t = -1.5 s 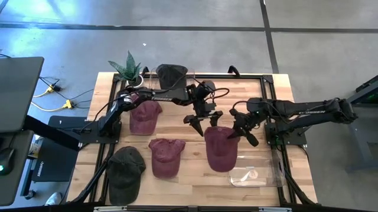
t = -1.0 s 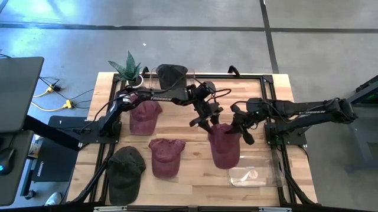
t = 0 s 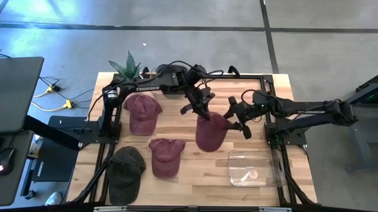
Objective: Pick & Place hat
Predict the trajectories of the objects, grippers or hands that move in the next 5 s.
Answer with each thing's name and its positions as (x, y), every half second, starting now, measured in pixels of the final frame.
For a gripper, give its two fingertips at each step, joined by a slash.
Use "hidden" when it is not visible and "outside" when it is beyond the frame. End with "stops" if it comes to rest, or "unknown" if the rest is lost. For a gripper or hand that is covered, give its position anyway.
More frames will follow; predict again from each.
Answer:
maroon baseball cap: (211, 131) (213, 130) (214, 128) (218, 128) (213, 129) (208, 128) (210, 130) (214, 134) (224, 142) (235, 151) (246, 161)
robot's left gripper: (210, 119)/(210, 119) (210, 119)/(210, 119) (211, 121)/(204, 125) (206, 127)/(202, 130) (202, 125)/(202, 125) (205, 123)/(205, 123) (208, 119)/(208, 119) (206, 121)/(200, 126) (198, 113)/(192, 120) (190, 121)/(184, 128) (190, 121)/(184, 128)
robot's right gripper: (221, 128)/(218, 120) (215, 127)/(215, 126) (216, 121)/(216, 120) (219, 120)/(219, 120) (224, 134)/(223, 133) (220, 127)/(218, 117) (212, 130)/(210, 123) (214, 131)/(214, 130) (223, 132)/(223, 132) (248, 156)/(248, 155) (252, 161)/(252, 161)

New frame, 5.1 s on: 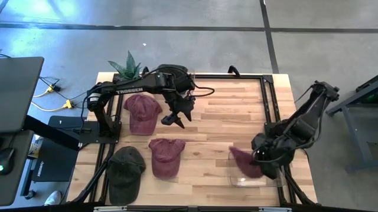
robot's left gripper: (190, 121)/(184, 128) (190, 121)/(184, 128) (190, 120)/(185, 127) (191, 112)/(187, 120) (176, 105)/(172, 114) (158, 107)/(160, 115) (141, 126)/(146, 132) (125, 148)/(130, 154) (118, 153)/(120, 162) (124, 153)/(124, 157) (128, 155)/(128, 155)
robot's right gripper: (250, 164)/(250, 164) (255, 167)/(255, 166) (256, 163)/(256, 159) (250, 144)/(250, 140) (226, 136)/(226, 130) (208, 124)/(209, 118) (202, 125)/(202, 119) stops

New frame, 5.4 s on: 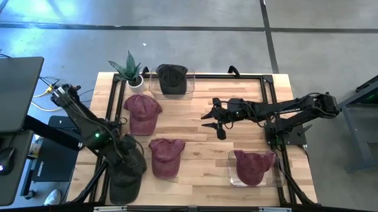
black baseball cap: (126, 175) (126, 175) (126, 174) (136, 165) (148, 135) (182, 117) (186, 119) (190, 121) (195, 124) (205, 131) (212, 135)
robot's left gripper: (127, 153)/(127, 153) (120, 154)/(123, 164) (124, 158)/(125, 159) (129, 157)/(129, 157) (141, 133)/(141, 133) (172, 112)/(172, 112) (194, 114)/(194, 114) (195, 107)/(195, 107) (195, 106)/(195, 106) (205, 106)/(200, 115) (214, 119)/(204, 127)
robot's right gripper: (202, 125)/(201, 119) (202, 125)/(201, 119) (202, 126)/(202, 120) (201, 122)/(201, 116) (199, 119)/(199, 113) (212, 110)/(213, 104) (217, 117)/(217, 109) (204, 119)/(204, 109) (203, 125)/(203, 124) (215, 129)/(215, 129) (216, 131)/(216, 130)

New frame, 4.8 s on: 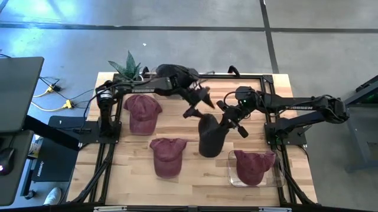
black baseball cap: (211, 135) (211, 134) (207, 132) (207, 134) (207, 135) (206, 134) (208, 133) (209, 131) (209, 133) (206, 132) (205, 130)
robot's left gripper: (214, 110)/(207, 120) (205, 130)/(193, 134) (199, 132)/(190, 133) (200, 131)/(199, 132) (202, 124)/(201, 125) (202, 117)/(200, 119) (205, 113)/(201, 115) (202, 123)/(197, 124) (206, 127)/(201, 130) (209, 121)/(204, 128) (209, 116)/(202, 122)
robot's right gripper: (216, 131)/(216, 131) (217, 126)/(217, 126) (222, 132)/(222, 131) (221, 131)/(221, 131) (220, 129)/(220, 128) (219, 122)/(217, 119) (221, 127)/(216, 122) (226, 129)/(219, 126) (224, 130)/(218, 127) (216, 123)/(213, 119) (218, 126)/(212, 119)

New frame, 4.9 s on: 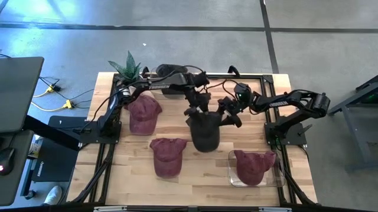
black baseball cap: (205, 131) (205, 129) (205, 128) (205, 128) (205, 128) (204, 134) (206, 135) (207, 136) (207, 137) (205, 135) (196, 119)
robot's left gripper: (208, 117)/(202, 124) (207, 108)/(203, 116) (200, 109)/(197, 118) (198, 103)/(198, 115) (185, 108)/(189, 116) (199, 109)/(200, 118) (206, 121)/(204, 127) (210, 121)/(208, 127) (211, 121)/(210, 127) (209, 124)/(209, 125) (194, 109)/(194, 109)
robot's right gripper: (217, 125)/(212, 118) (215, 121)/(211, 114) (214, 113)/(213, 105) (215, 108)/(215, 101) (209, 113)/(209, 106) (213, 121)/(209, 116) (213, 120)/(210, 116) (214, 117)/(212, 111) (218, 111)/(216, 104) (219, 112)/(217, 105) (223, 116)/(220, 109)

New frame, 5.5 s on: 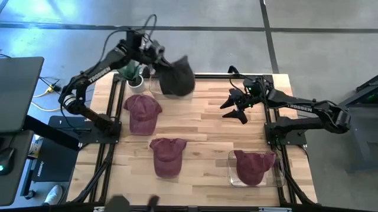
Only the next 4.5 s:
robot's left gripper: (174, 69)/(174, 69) (167, 68)/(167, 68) (170, 77)/(170, 77) (173, 83)/(173, 83) (175, 77)/(175, 77) (170, 69)/(170, 69) (172, 69)/(172, 69) (172, 69)/(172, 69) (171, 67)/(171, 68) (169, 52)/(171, 57)

